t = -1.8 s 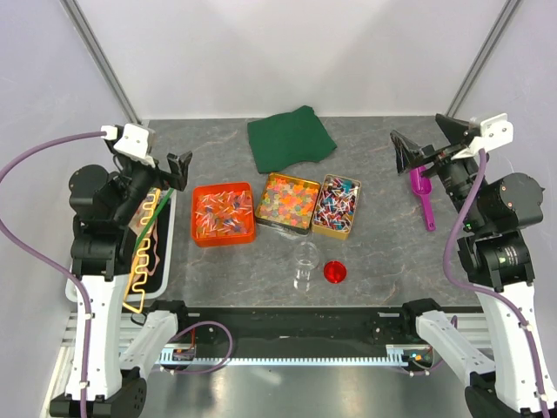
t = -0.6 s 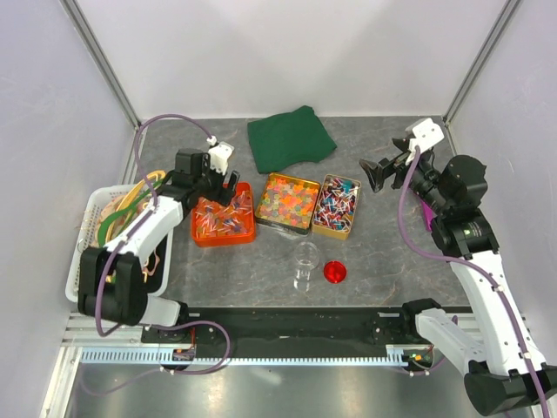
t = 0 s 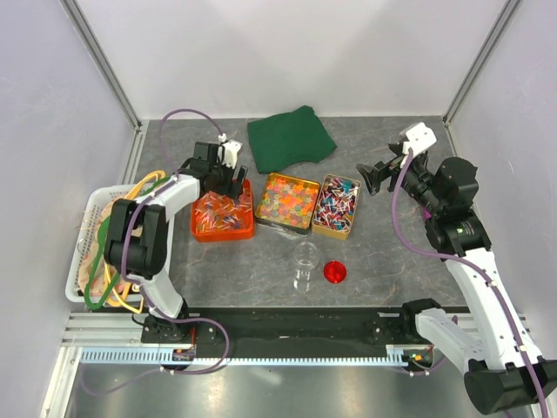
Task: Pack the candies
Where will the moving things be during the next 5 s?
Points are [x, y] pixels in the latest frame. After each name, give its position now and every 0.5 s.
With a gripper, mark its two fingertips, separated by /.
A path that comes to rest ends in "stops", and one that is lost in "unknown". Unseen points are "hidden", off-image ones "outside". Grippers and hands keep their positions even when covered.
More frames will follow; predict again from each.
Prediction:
orange tray of lollipops: [222, 210] [221, 195] [223, 167] [222, 157] stops
narrow gold tin of lollipops: [337, 206] [337, 206] [337, 206] [337, 206] [337, 206] [337, 206] [338, 205] [340, 199] [342, 194] [346, 186] [353, 169]
robot's left gripper: [221, 183]/[241, 192] [221, 172]/[241, 180] [221, 139]/[242, 145] [217, 133]/[238, 141] [219, 118]/[243, 127] [241, 172]/[261, 185] [243, 182]/[262, 195] stops
robot's right gripper: [359, 164]/[388, 145] [355, 167]/[382, 148] [350, 172]/[375, 153] [350, 174]/[375, 154] [350, 179]/[374, 160] [356, 171]/[380, 161] [354, 177]/[370, 173] [354, 185]/[371, 181] [354, 179]/[372, 175] [360, 161]/[379, 157] [371, 132]/[390, 129]

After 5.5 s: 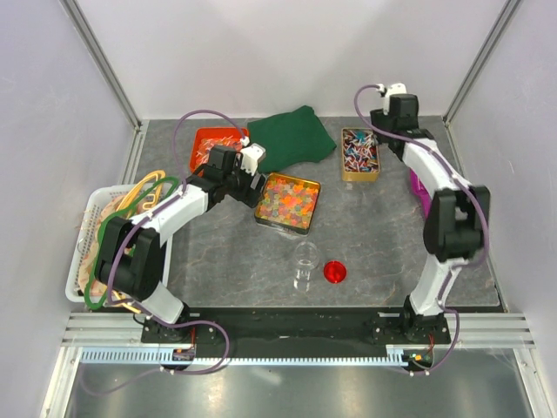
square tin of gummy candies: [287, 203] [288, 203] [288, 203] [288, 203] [287, 203] [282, 205] [262, 208] [243, 206] [239, 198] stops
robot's left gripper: [243, 184]/[263, 197] [247, 180]/[264, 190] [245, 187]/[260, 196] [246, 172]/[263, 181] [254, 188]/[267, 196] [252, 194]/[259, 199] [232, 205]/[237, 208] [209, 200]/[214, 202] [213, 192]/[217, 193] [207, 199]/[213, 201] [203, 194]/[225, 198]
robot's right gripper: [384, 135]/[408, 130] [425, 184]/[451, 183] [421, 182]/[447, 181] [416, 186]/[442, 186] [416, 187]/[442, 187] [416, 188]/[442, 188] [416, 187]/[442, 187] [415, 188]/[441, 188] [416, 188]/[441, 188] [415, 189]/[441, 189] [421, 194]/[451, 193]

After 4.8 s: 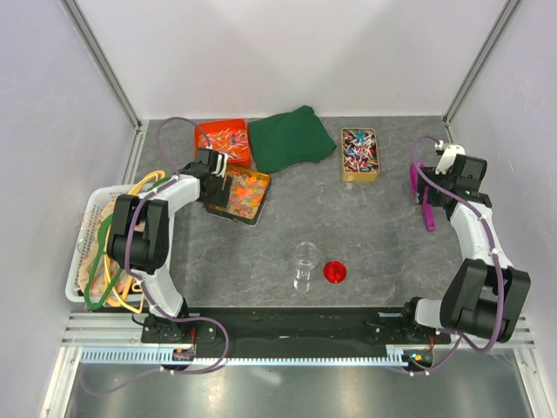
magenta scoop: [423, 194] [423, 194] [423, 194] [423, 194] [425, 192] [401, 188] [324, 197] [313, 191] [298, 197] [289, 193] [287, 191]
robot's left gripper: [201, 200]/[223, 204] [206, 190]/[228, 194] [212, 179]/[234, 186] [216, 181]/[238, 189] [218, 179]/[240, 189] [233, 153]/[253, 166] [256, 166]/[266, 180] [265, 180]/[271, 191] [267, 181]/[273, 189] [270, 186]/[274, 191] [272, 190]/[272, 190]
robot's right gripper: [417, 195]/[443, 195] [422, 183]/[452, 182] [418, 190]/[443, 188] [417, 196]/[439, 194] [423, 198]/[429, 197] [396, 177]/[402, 172] [330, 206]/[332, 198] [325, 195]/[329, 187] [311, 206]/[313, 198] [304, 201]/[306, 193] [302, 201]/[306, 190]

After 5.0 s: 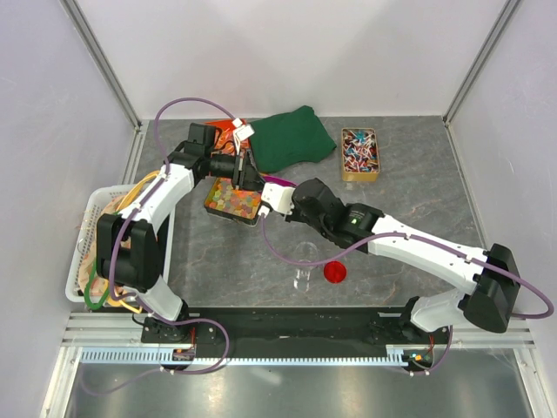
magenta scoop: [287, 191] [293, 195] [296, 203] [293, 200] [293, 199] [295, 195] [301, 189] [310, 185] stops
robot's left gripper: [272, 190]/[272, 190] [274, 193]/[274, 193] [274, 196]/[274, 196] [273, 195]/[273, 195] [272, 194]/[272, 194] [273, 191]/[275, 194] [246, 167]/[256, 174] [214, 184]/[235, 192] [204, 183]/[224, 191] [205, 187]/[219, 193] [209, 187]/[214, 189]
robot's right gripper: [303, 200]/[306, 191] [304, 204]/[311, 187] [303, 213]/[314, 182] [299, 209]/[306, 191] [300, 204]/[302, 199] [300, 202]/[303, 195] [310, 195]/[313, 188] [321, 191]/[325, 185] stops

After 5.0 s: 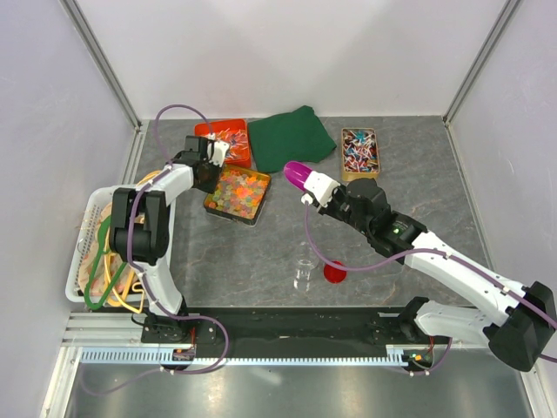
square tin of gummy candies: [238, 195] [236, 195] [239, 196] [244, 196] [247, 200] [248, 202] [249, 203] [250, 205] [249, 206] [247, 208] [247, 211]
magenta scoop: [313, 187] [313, 187] [309, 185] [304, 182] [301, 188] [289, 191] [280, 193] [273, 196] [271, 196] hidden hidden
robot's left gripper: [208, 187]/[214, 189] [211, 191]/[214, 192] [215, 192]/[215, 192] [219, 189]/[219, 189] [227, 190]/[227, 190] [227, 197]/[227, 197] [227, 193]/[227, 193] [227, 194]/[227, 194] [225, 197]/[225, 197] stops
robot's right gripper: [323, 194]/[327, 188] [323, 195]/[327, 188] [323, 195]/[327, 189] [318, 190]/[321, 183] [307, 193]/[308, 186] [295, 191]/[293, 184] [288, 195]/[284, 189] [285, 197]/[281, 191] [284, 200]/[280, 195] [282, 196]/[279, 190] [291, 200]/[289, 193]

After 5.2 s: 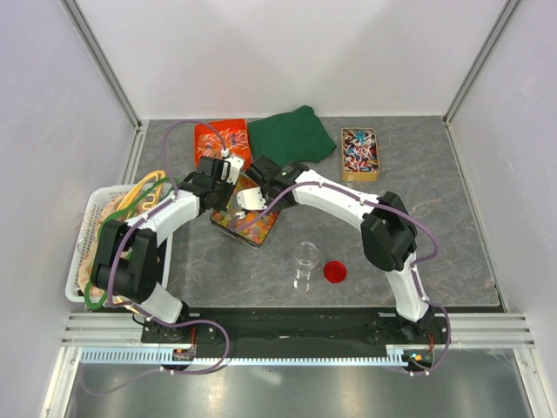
robot's right gripper: [290, 201]/[289, 195] [287, 208]/[285, 202] [283, 215]/[281, 209] [280, 214]/[278, 208] [281, 208]/[279, 201] [280, 206]/[278, 200] [277, 222]/[274, 216] [273, 221]/[270, 215] [258, 227]/[257, 221] [258, 228]/[257, 222] [272, 218]/[272, 211]

